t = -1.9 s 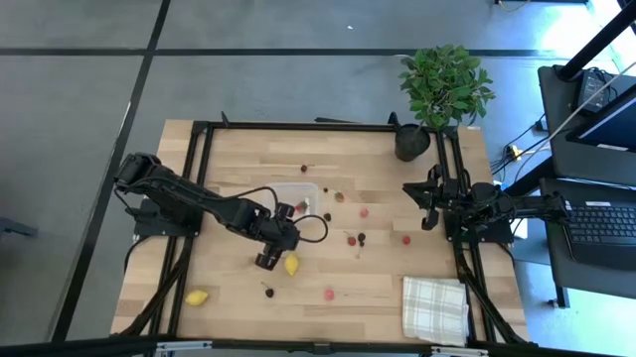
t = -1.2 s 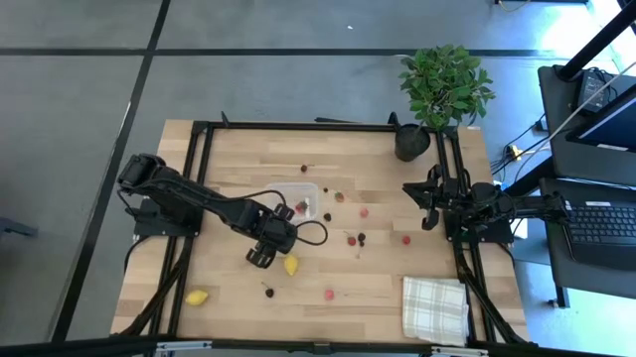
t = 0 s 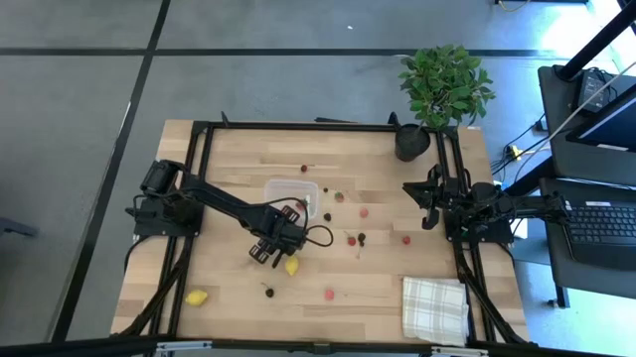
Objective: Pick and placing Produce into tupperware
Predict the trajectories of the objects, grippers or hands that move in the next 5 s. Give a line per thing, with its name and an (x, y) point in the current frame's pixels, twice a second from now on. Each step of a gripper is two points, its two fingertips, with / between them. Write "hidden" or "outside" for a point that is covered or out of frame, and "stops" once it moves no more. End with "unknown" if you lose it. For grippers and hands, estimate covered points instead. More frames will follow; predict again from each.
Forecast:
robot's left gripper: (285, 232)/(277, 243) (286, 229)/(278, 239) (287, 231)/(279, 241) (287, 231)/(278, 241) (283, 231)/(275, 240) (285, 233)/(277, 242) (284, 235)/(277, 243) (283, 236)/(278, 242) (284, 235)/(280, 241) (289, 212)/(286, 219) (290, 191)/(289, 199)

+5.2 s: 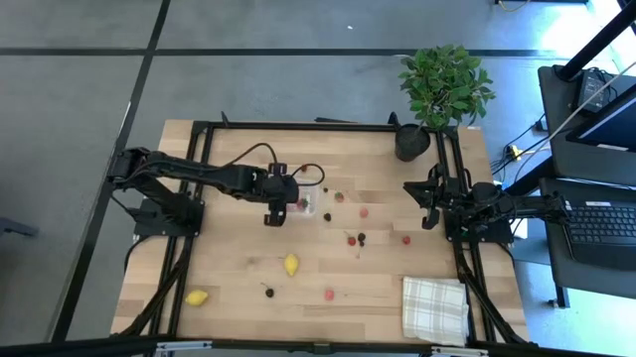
robot's left gripper: (290, 192)/(289, 200) (289, 192)/(289, 199) (288, 192)/(288, 199) (288, 192)/(288, 199) (288, 192)/(288, 200) (288, 192)/(288, 200) (288, 193)/(288, 200) (287, 191)/(288, 198) (287, 189)/(288, 201) (289, 195)/(288, 208) (292, 211)/(290, 226)

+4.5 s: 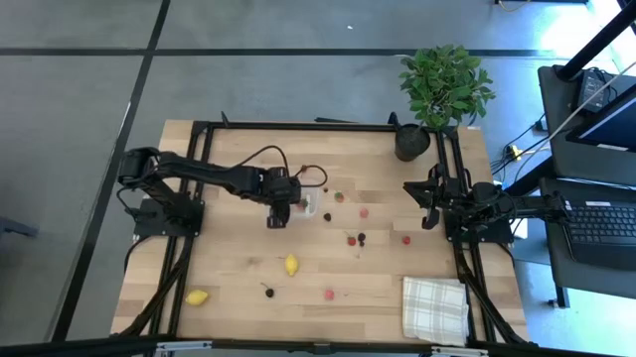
robot's left gripper: (289, 195)/(288, 208) (292, 211)/(290, 226) (292, 246)/(288, 262) (282, 271)/(276, 286) (281, 288)/(275, 303) (276, 287)/(270, 300) (276, 285)/(270, 298) (275, 286)/(269, 300) (274, 287)/(269, 299) (273, 289)/(270, 296) (274, 277)/(271, 284)

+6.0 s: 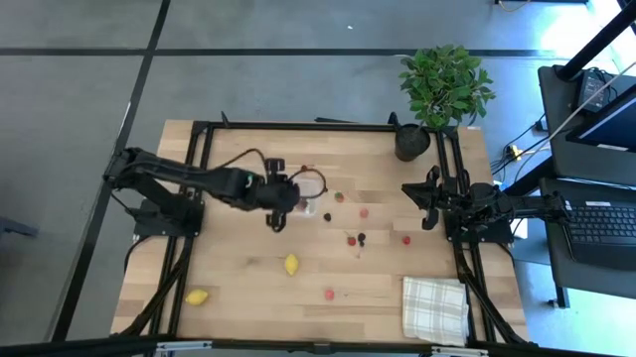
robot's left gripper: (292, 183)/(292, 192) (293, 184)/(293, 192) (288, 194)/(288, 202) (287, 196)/(287, 203) (287, 196)/(287, 203) (287, 197)/(287, 206) (287, 195)/(287, 207) (291, 198)/(291, 210) (277, 204)/(276, 217) (265, 221)/(265, 235) (260, 240)/(259, 254)

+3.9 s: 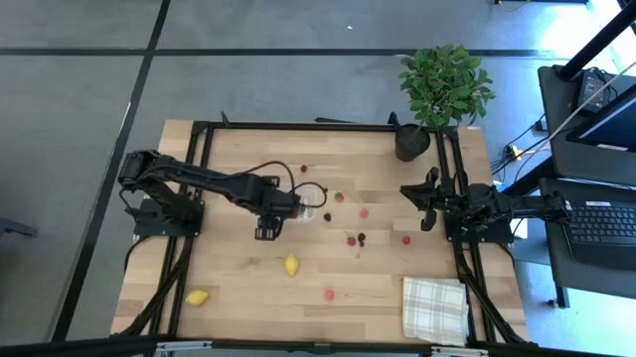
robot's left gripper: (276, 205)/(275, 218) (268, 216)/(268, 230) (259, 238)/(259, 252) (264, 240)/(262, 259) (289, 245)/(284, 267) (299, 254)/(285, 270) (301, 255)/(286, 269) stops

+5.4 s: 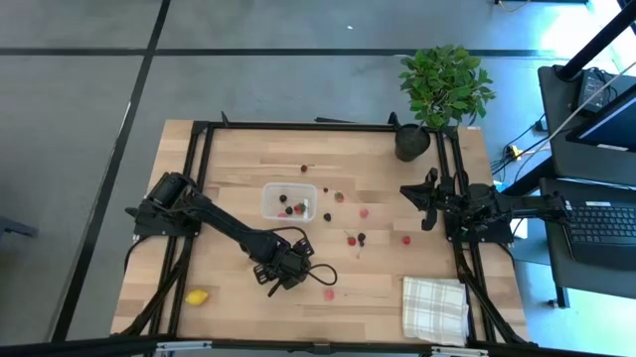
robot's left gripper: (301, 259)/(284, 270) (301, 259)/(285, 270) (298, 261)/(287, 269) (299, 259)/(290, 268) (299, 224)/(294, 237) (295, 192)/(297, 206) (291, 189)/(295, 202) (282, 191)/(287, 203) (281, 194)/(286, 205) (282, 193)/(287, 206) (282, 198)/(287, 211)

